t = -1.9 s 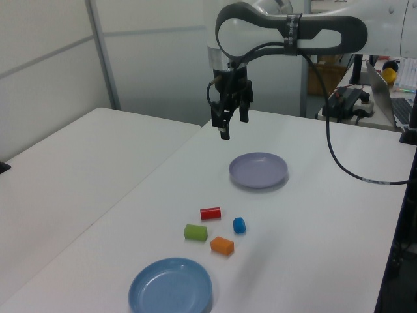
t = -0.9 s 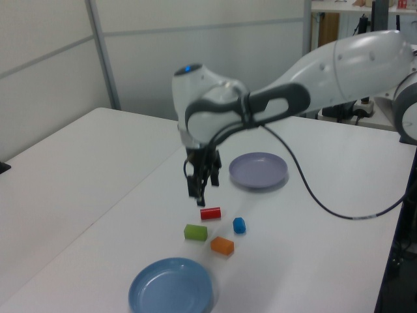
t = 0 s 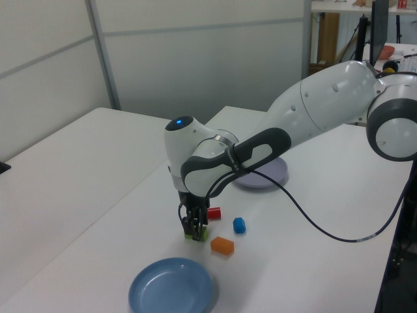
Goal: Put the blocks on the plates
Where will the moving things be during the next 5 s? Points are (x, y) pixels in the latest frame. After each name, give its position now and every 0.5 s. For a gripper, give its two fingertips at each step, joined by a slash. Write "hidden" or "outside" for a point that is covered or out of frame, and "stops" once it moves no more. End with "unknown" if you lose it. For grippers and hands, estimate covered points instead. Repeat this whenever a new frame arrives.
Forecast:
green block: (195, 233) (196, 231) (185, 229) (175, 258) (170, 273) (170, 278) stops
orange block: (222, 246) (222, 246) (222, 246) (222, 246) (222, 246) (222, 246) (222, 246) (222, 246) (222, 246) (220, 242) (207, 238)
gripper: (205, 224)/(197, 240) (202, 227)/(198, 235) (195, 218)/(191, 225) (183, 254)/(180, 263) (174, 269)/(170, 279) (177, 265)/(169, 285) (193, 223)/(180, 247) (226, 220)/(213, 242) (231, 239)/(219, 259) (224, 244)/(219, 252) (209, 229)/(203, 237)

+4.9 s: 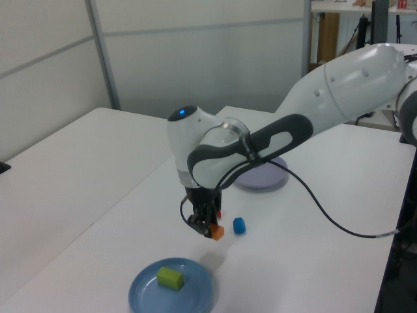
orange block: (213, 230) (186, 269) (172, 281) (164, 295) (163, 302) stops
red cylinder block: (210, 213) hidden hidden hidden (210, 213) (210, 213) (210, 213) (211, 202) (225, 179) (246, 162) (256, 165)
gripper: (216, 230)/(210, 238) (187, 264)/(182, 275) (164, 282)/(160, 292) (166, 280)/(157, 301) (173, 215)/(156, 238) (206, 185)/(199, 206) (215, 207)/(213, 221) (216, 211)/(215, 218) (231, 173)/(228, 179) (251, 166)/(247, 171) (264, 166)/(259, 170)

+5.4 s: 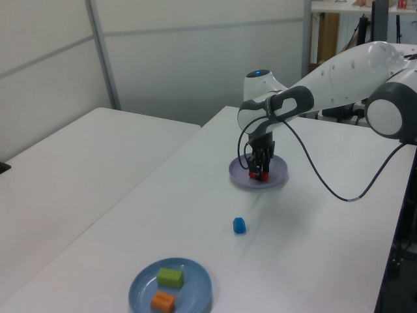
blue block: (239, 226) (239, 226) (239, 226) (239, 226) (239, 226) (239, 224) (238, 175) (242, 158) (250, 161) (251, 164) (251, 167)
gripper: (266, 172)/(260, 179) (263, 160)/(245, 171) (241, 180)/(219, 193) (249, 212)/(229, 230) (245, 214)/(237, 233) (244, 220)/(242, 230) (241, 178)/(236, 185) (246, 152)/(239, 157) (256, 160)/(249, 166) (258, 158)/(244, 170) (248, 150)/(228, 163)

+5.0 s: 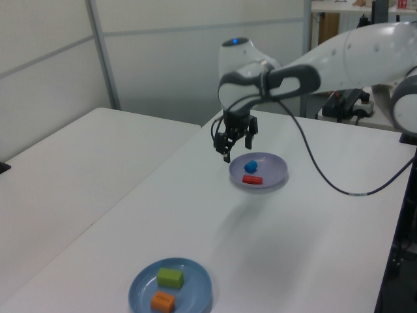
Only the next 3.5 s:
gripper: (248, 150)/(228, 163) (243, 155)/(220, 170) (242, 135)/(220, 150) (241, 127)/(219, 142) (237, 131)/(215, 146) (235, 132)/(213, 148) (237, 130)/(216, 146) (237, 129)/(216, 144)

